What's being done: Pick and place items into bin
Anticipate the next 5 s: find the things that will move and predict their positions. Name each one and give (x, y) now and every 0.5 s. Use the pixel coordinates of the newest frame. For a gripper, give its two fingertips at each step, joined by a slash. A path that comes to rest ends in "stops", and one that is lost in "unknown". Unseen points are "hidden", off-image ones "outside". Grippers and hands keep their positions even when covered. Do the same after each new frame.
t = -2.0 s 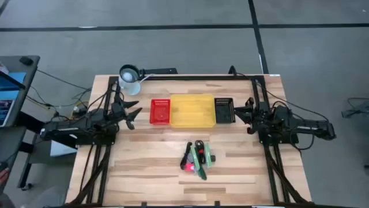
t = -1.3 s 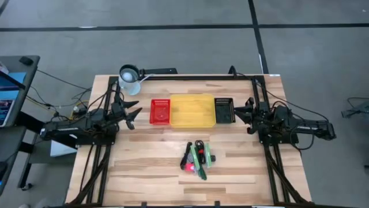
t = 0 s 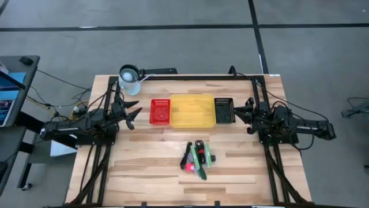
robot's right gripper: (233, 112)/(233, 109) (233, 112)/(233, 109) (238, 108)/(237, 106) (240, 100)/(240, 98) (227, 104)/(229, 99) (223, 122)/(228, 118) (216, 144)/(222, 141) (207, 150)/(213, 148) stops

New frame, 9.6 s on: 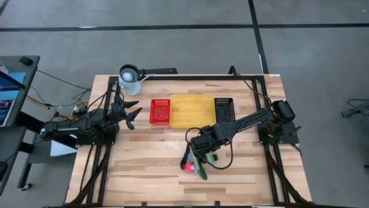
green and white box: (209, 154) (209, 154) (210, 153) (210, 147) (207, 132) (202, 112) (187, 100) (179, 97) (177, 96) (172, 98) (169, 99)
robot's left gripper: (140, 102)/(143, 108) (140, 102)/(143, 108) (140, 102)/(143, 108) (140, 102)/(143, 108) (140, 102)/(143, 108) (140, 102)/(143, 108) (140, 102)/(143, 108) (139, 102)/(142, 108) (140, 103)/(142, 108) (140, 108)/(140, 114) (147, 111)/(146, 117)
robot's right gripper: (206, 149)/(208, 149) (206, 149)/(208, 148) (207, 148)/(209, 147) (209, 142)/(211, 142) (203, 123)/(205, 122) (199, 105)/(201, 103) (185, 96)/(186, 94) (179, 95)/(181, 93) (179, 95)/(181, 93) (175, 96)/(177, 94) (174, 96)/(175, 94)

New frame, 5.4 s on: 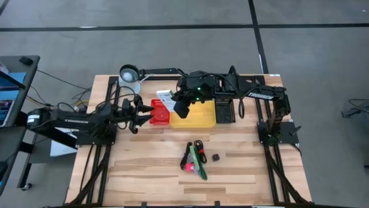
green and white box: (167, 100) (168, 103) (168, 105) (169, 107) (167, 109) (167, 109) (169, 107) (168, 98) (161, 101) (157, 111) (157, 114)
robot's left gripper: (155, 109)/(154, 115) (167, 109)/(165, 116) (174, 110)/(172, 117) (173, 107)/(171, 114) (172, 110)/(171, 115) (173, 112)/(173, 114) (174, 108)/(174, 110) (171, 101)/(171, 102) (160, 106)/(160, 107) (156, 114)/(156, 115) (156, 113)/(156, 114)
robot's right gripper: (172, 98)/(173, 96) (171, 100)/(173, 98) (172, 103)/(173, 101) (172, 104)/(173, 101) (171, 104)/(172, 102) (171, 104)/(172, 102) (175, 107)/(177, 100) (186, 106)/(188, 99) (193, 103)/(196, 96) stops

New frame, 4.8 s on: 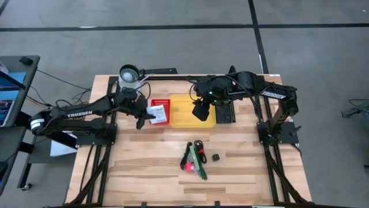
robot's left gripper: (156, 115)/(156, 116) (156, 112)/(156, 114) (156, 111)/(156, 113) (157, 111)/(157, 113) (156, 113)/(157, 115) (156, 111)/(157, 115) (157, 103)/(158, 108) (162, 116)/(161, 121) (159, 130)/(158, 136) (158, 134)/(157, 139) (158, 134)/(157, 139)
robot's right gripper: (193, 103)/(197, 96) (193, 103)/(197, 96) (193, 103)/(197, 96) (193, 103)/(197, 96) (193, 103)/(197, 96) (193, 103)/(197, 96) (193, 103)/(197, 97) (193, 102)/(197, 96) (192, 106)/(195, 100) (193, 119)/(197, 114) (193, 136)/(199, 132)

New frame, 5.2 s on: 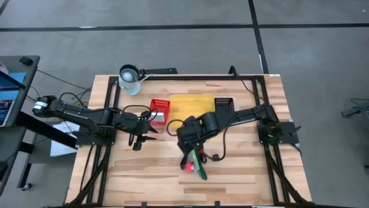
robot's left gripper: (158, 134)/(157, 139) (158, 134)/(156, 139) (157, 134)/(156, 139) (159, 137)/(156, 143) (168, 133)/(165, 139) (177, 134)/(173, 138) (187, 143)/(182, 146) (194, 146)/(189, 149) (198, 145)/(193, 148) (195, 149)/(190, 152) (196, 151)/(191, 153)
robot's right gripper: (191, 142)/(196, 138) (191, 149)/(197, 145) (194, 153)/(200, 149) (200, 149)/(204, 144) (209, 120)/(210, 117) (230, 91)/(231, 88) (231, 87)/(232, 84) stops

